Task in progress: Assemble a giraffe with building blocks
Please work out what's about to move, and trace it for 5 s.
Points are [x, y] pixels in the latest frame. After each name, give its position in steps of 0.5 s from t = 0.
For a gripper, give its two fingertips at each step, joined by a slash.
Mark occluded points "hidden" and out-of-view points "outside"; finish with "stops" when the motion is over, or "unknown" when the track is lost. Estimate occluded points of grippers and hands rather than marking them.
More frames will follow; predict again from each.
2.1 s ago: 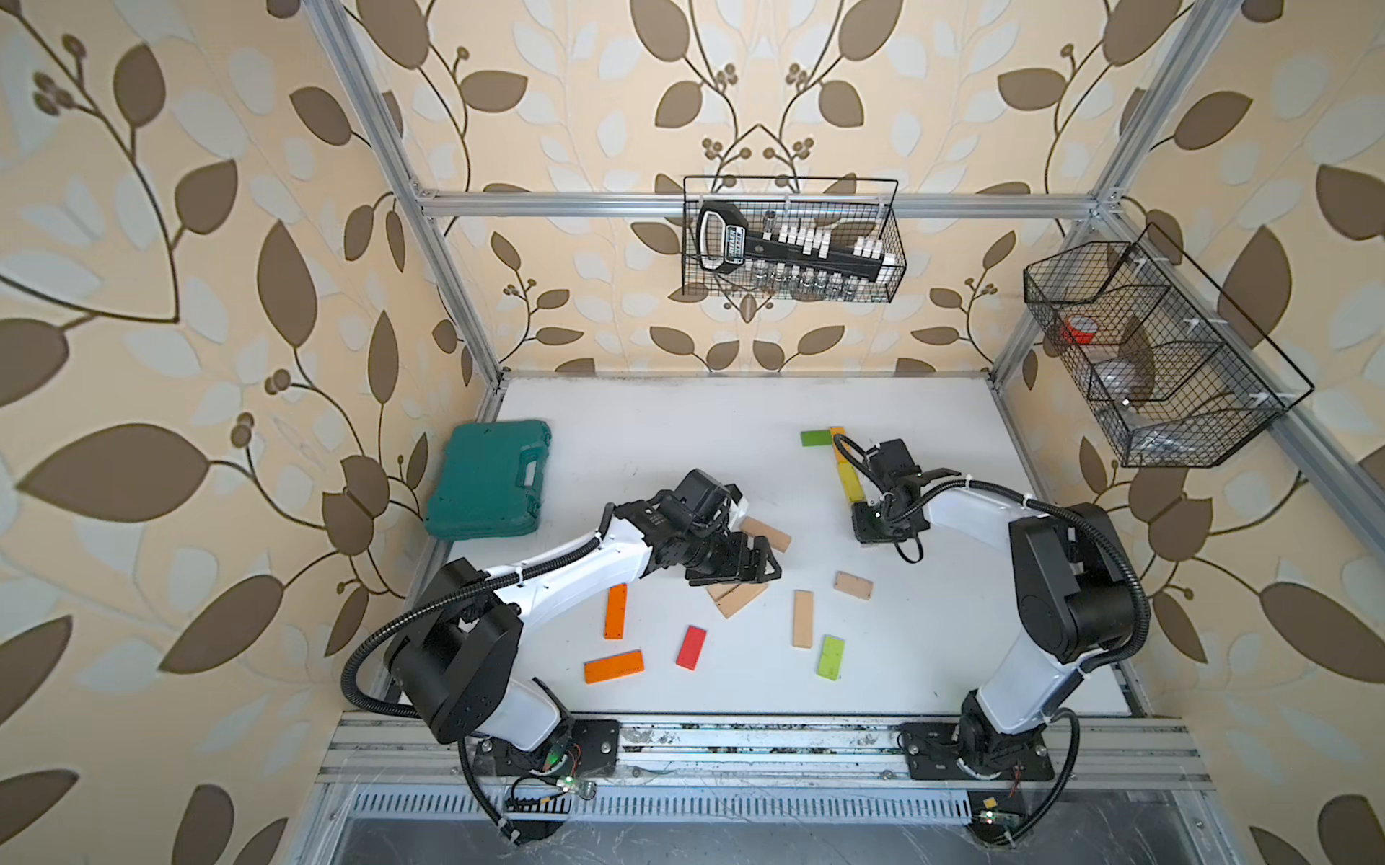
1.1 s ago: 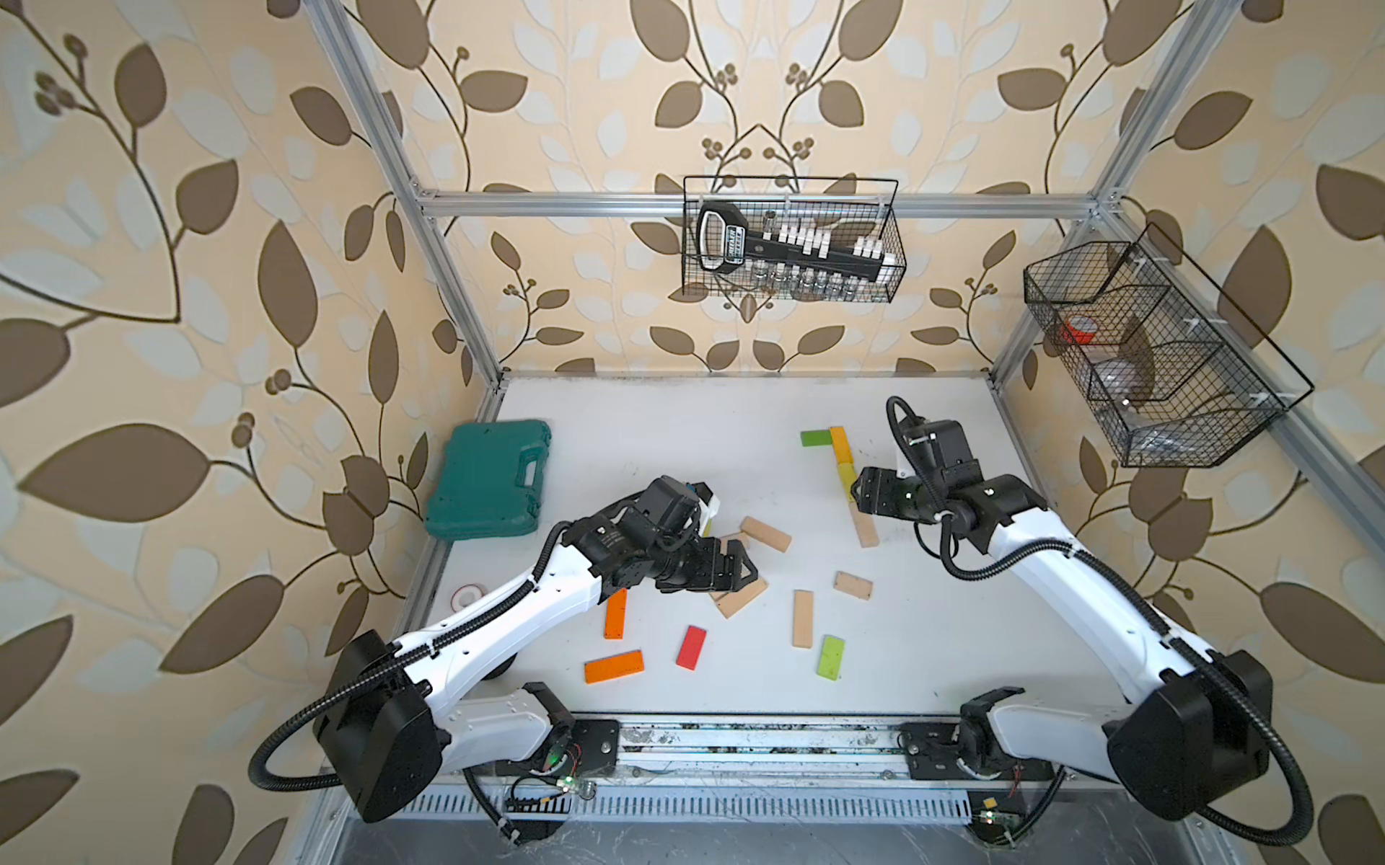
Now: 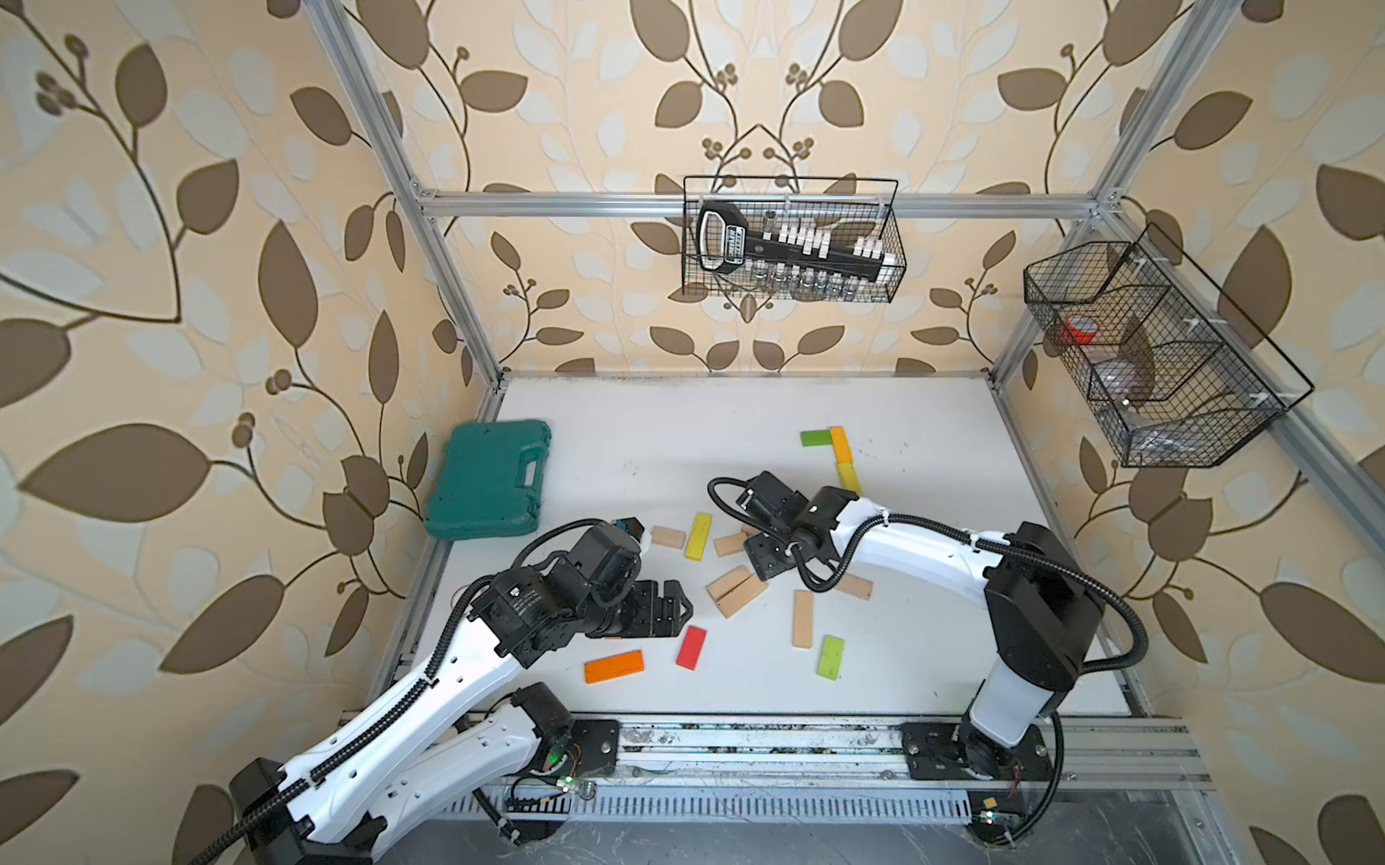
robot's left gripper: [635, 613]/[690, 611] [650, 619]/[702, 617] [664, 613]/[714, 613] [664, 613]/[714, 613] [679, 607]/[728, 607] [727, 596]/[774, 601] [735, 590]/[783, 595] stops
robot's right gripper: [757, 561]/[791, 545] [759, 542]/[787, 525] [762, 540]/[784, 527] [768, 538]/[778, 534] [840, 504]/[851, 510] [923, 516]/[931, 527] [912, 529]/[918, 540] [898, 529]/[903, 539] stops

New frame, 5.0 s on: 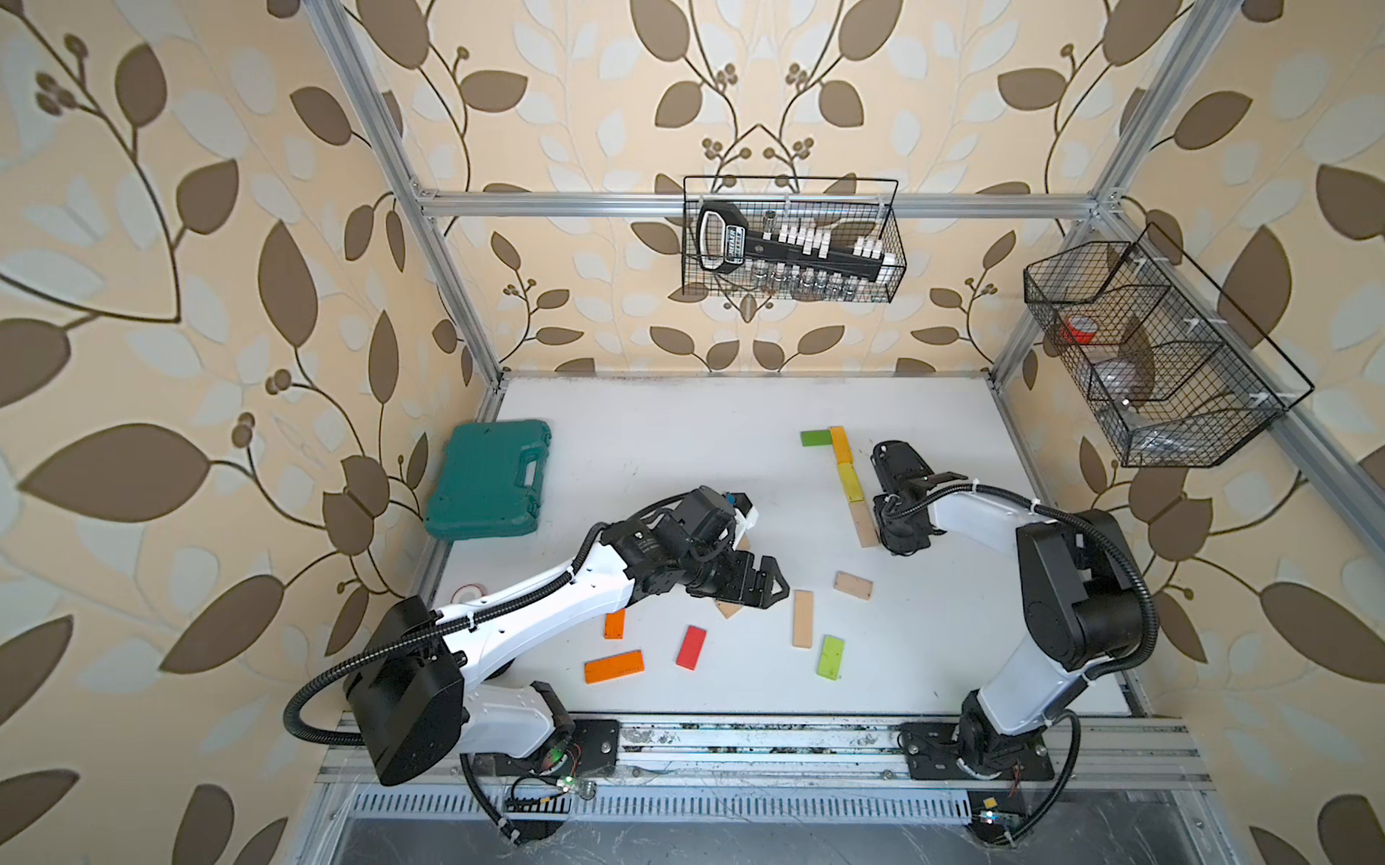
long plain wooden block: [803, 618] [803, 618] [803, 618] [803, 618] [803, 618] [803, 618] [803, 618] [801, 618] [807, 604] [855, 565] [942, 522]
robot's left gripper: [738, 584]/[787, 591] [738, 584]/[786, 591] [738, 584]/[786, 591] [737, 584]/[786, 591] [720, 579]/[770, 587] [663, 574]/[717, 579] [652, 591]/[707, 592] [657, 591]/[712, 592] [661, 591]/[716, 593] [702, 596]/[751, 603] [757, 566]/[805, 574]
robot's right gripper: [889, 527]/[893, 538] [889, 528]/[892, 540] [887, 528]/[891, 541] [886, 524]/[894, 551] [896, 501]/[909, 540] [818, 535]/[849, 559] [785, 587]/[823, 598] [784, 614]/[815, 620] [789, 615]/[803, 618] [861, 527]/[872, 537] [949, 510]/[955, 522]

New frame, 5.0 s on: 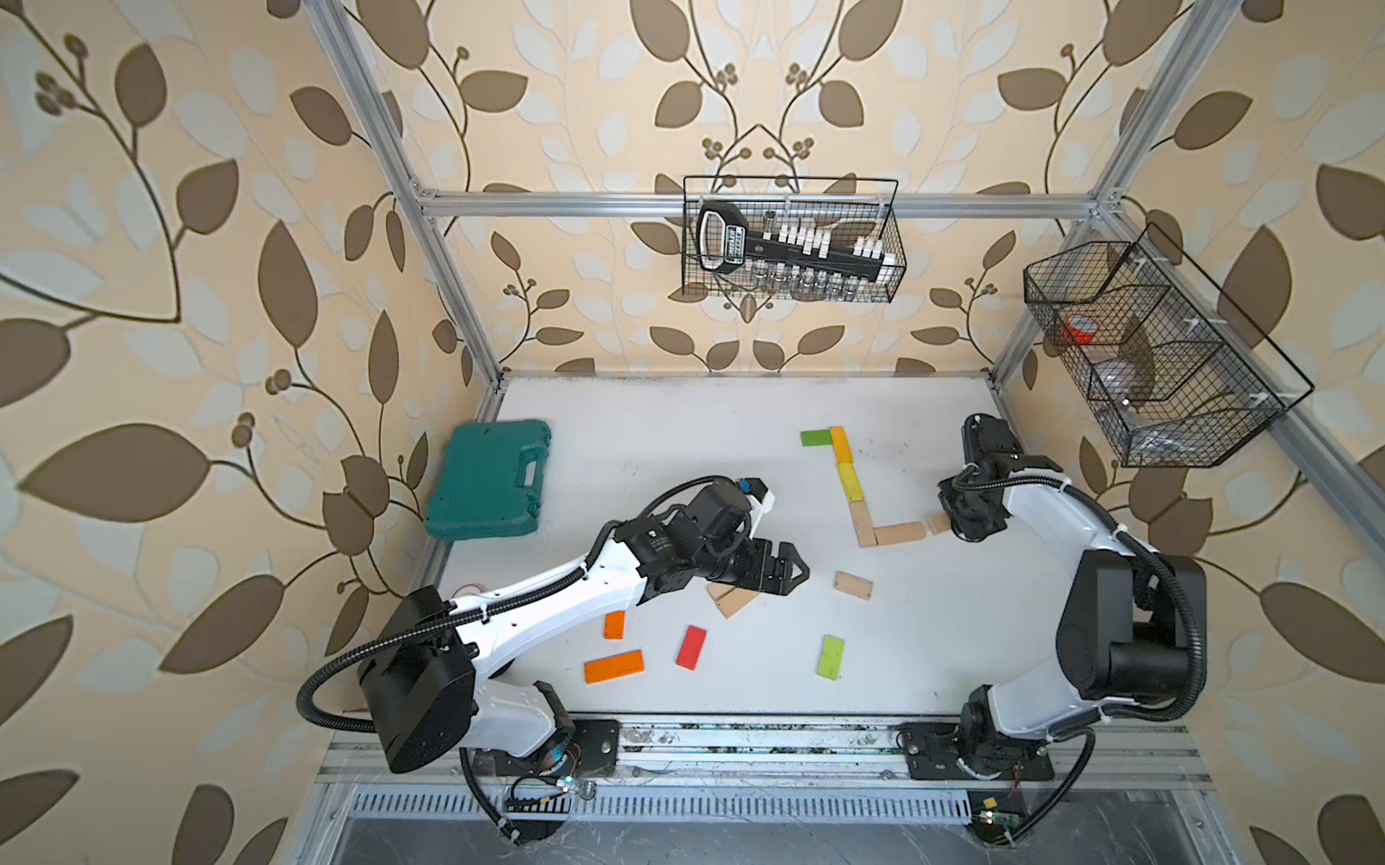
robot's left gripper: [758, 566]/[807, 573] [766, 569]/[814, 578] [764, 567]/[813, 578] [760, 568]/[809, 580] [758, 563]/[808, 575] [758, 561]/[808, 574] [758, 561]/[808, 573] [757, 560]/[807, 572] [741, 557]/[792, 571] [707, 584]/[759, 596] [701, 591]/[752, 601]
robot's right gripper: [950, 511]/[957, 524] [954, 517]/[958, 529] [952, 518]/[956, 531] [949, 516]/[953, 531] [944, 517]/[949, 533] [941, 519]/[946, 532] [941, 519]/[946, 535] [938, 511]/[949, 541] [967, 454]/[989, 487] [839, 531]/[876, 536] [815, 578]/[861, 570]

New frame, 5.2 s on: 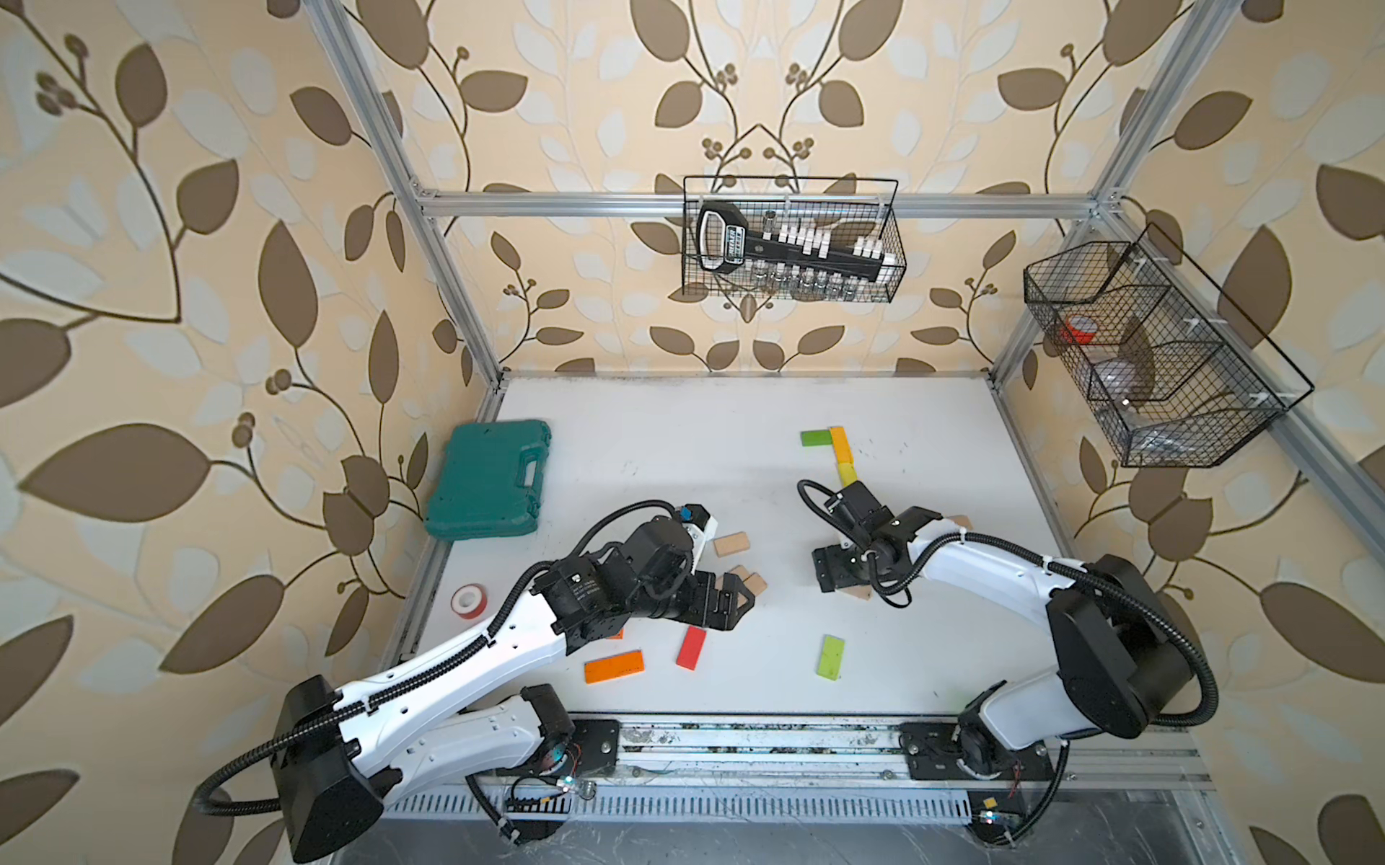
robot's right gripper: [819, 577]/[866, 569] [812, 595]/[856, 586] [835, 598]/[858, 598] [864, 585]/[878, 587] [861, 576]/[874, 579] [856, 567]/[877, 573] [860, 565]/[874, 569] [858, 563]/[875, 568] [855, 540]/[884, 549] [860, 550]/[893, 562] [823, 646]/[858, 655]

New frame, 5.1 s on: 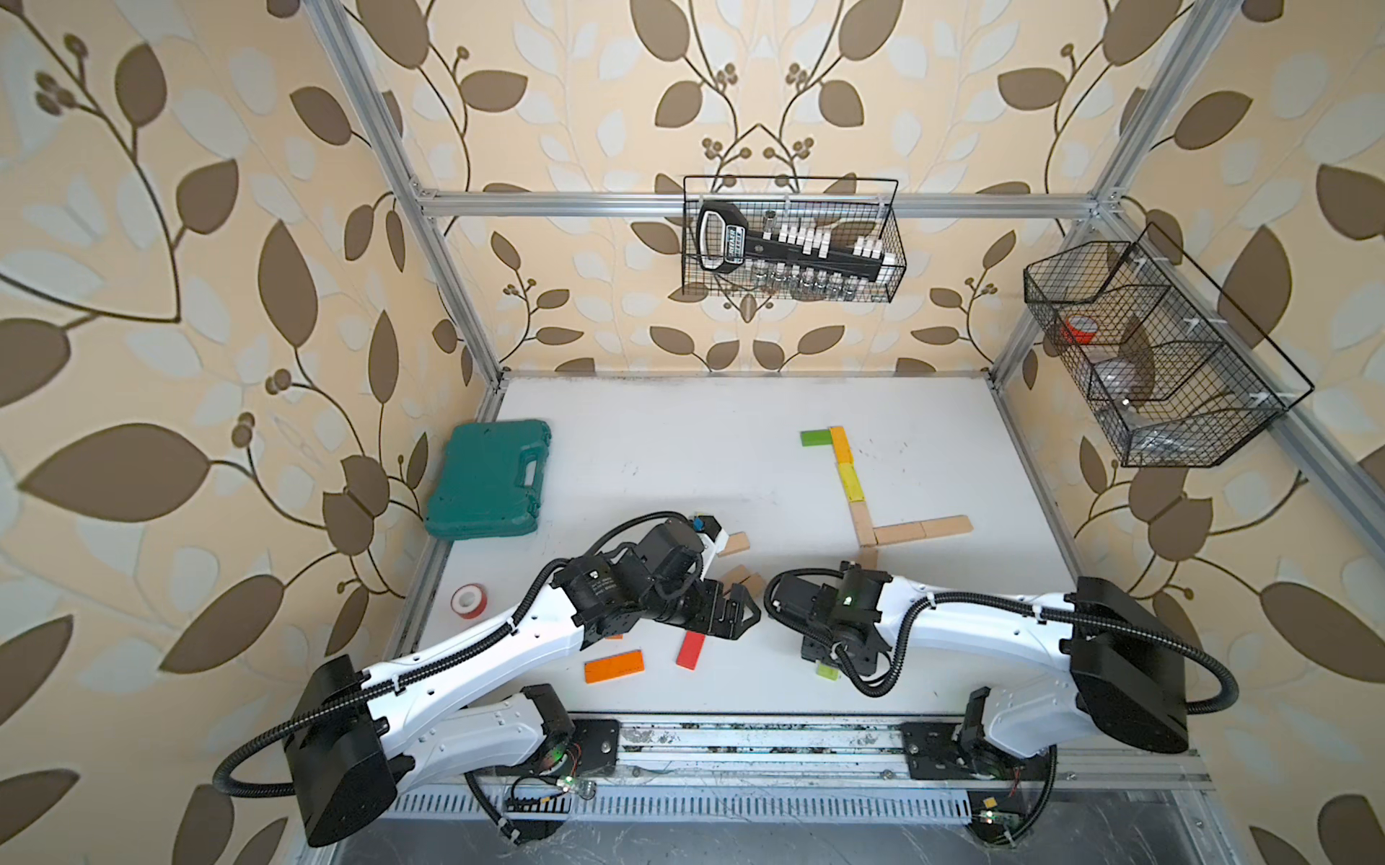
lime green block: [831, 657] [839, 640] [847, 623] [924, 559] hidden hidden hidden hidden hidden hidden hidden
robot's left gripper: [708, 605]/[758, 616] [706, 608]/[756, 618] [709, 611]/[758, 621] [719, 608]/[768, 618] [739, 596]/[787, 609] [737, 574]/[785, 594] [739, 572]/[786, 593] stops
robot's right gripper: [817, 648]/[851, 658] [810, 654]/[836, 662] [822, 655]/[837, 660] [927, 520]/[937, 532] [971, 487]/[985, 495] [976, 489]/[992, 488] [962, 570]/[975, 565] [975, 580]/[986, 573] [982, 581]/[991, 572] [976, 562]/[986, 554] [981, 574]/[1000, 560]

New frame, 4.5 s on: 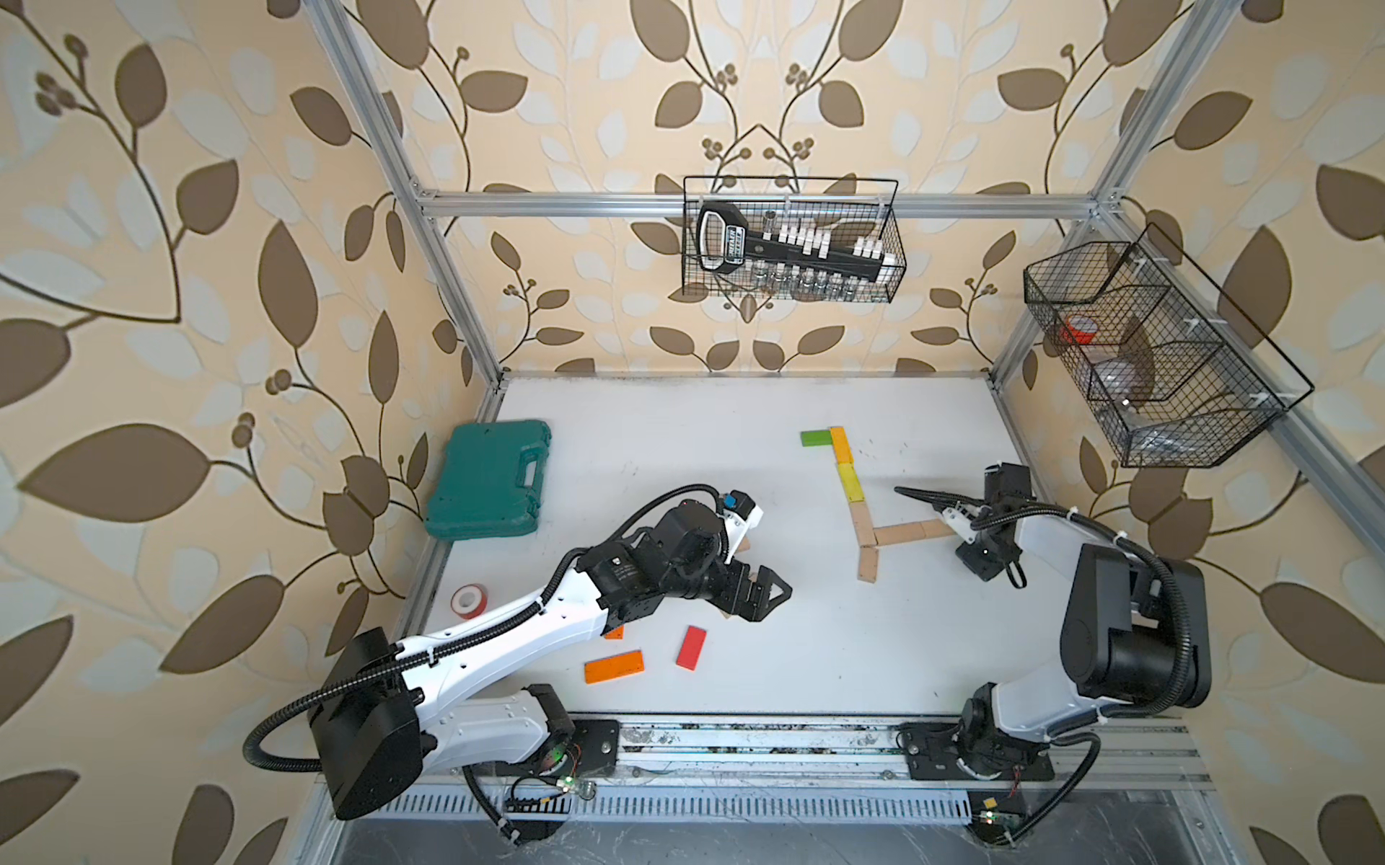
robot's right gripper: [976, 562]/[986, 554] [981, 574]/[1000, 560] [982, 566]/[992, 559] [976, 572]/[995, 558] [977, 567]/[986, 560] [976, 564]/[986, 557] [974, 558]/[983, 551] [973, 558]/[983, 550] [967, 555]/[986, 541] [954, 542]/[980, 524] [913, 422]/[964, 401]

